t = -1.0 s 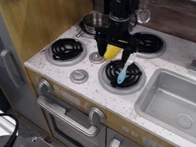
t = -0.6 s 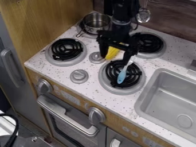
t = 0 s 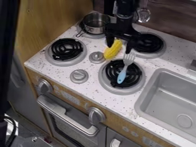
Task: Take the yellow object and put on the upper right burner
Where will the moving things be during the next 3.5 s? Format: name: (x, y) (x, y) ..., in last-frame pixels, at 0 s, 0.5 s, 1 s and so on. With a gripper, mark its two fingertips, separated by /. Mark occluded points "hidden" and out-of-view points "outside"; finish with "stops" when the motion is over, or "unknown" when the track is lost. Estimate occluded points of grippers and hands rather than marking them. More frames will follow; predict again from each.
yellow toy corn cob: (113, 49) (113, 49) (115, 50) (115, 50) (118, 39) (137, 40) (149, 40) (148, 40)
black robot gripper: (110, 47)/(127, 54) (107, 49)/(123, 55) (105, 54)/(121, 59) (106, 56)/(118, 59) (111, 45)/(122, 49) (129, 47)/(141, 50) (139, 48)/(152, 52) (138, 50)/(148, 54)

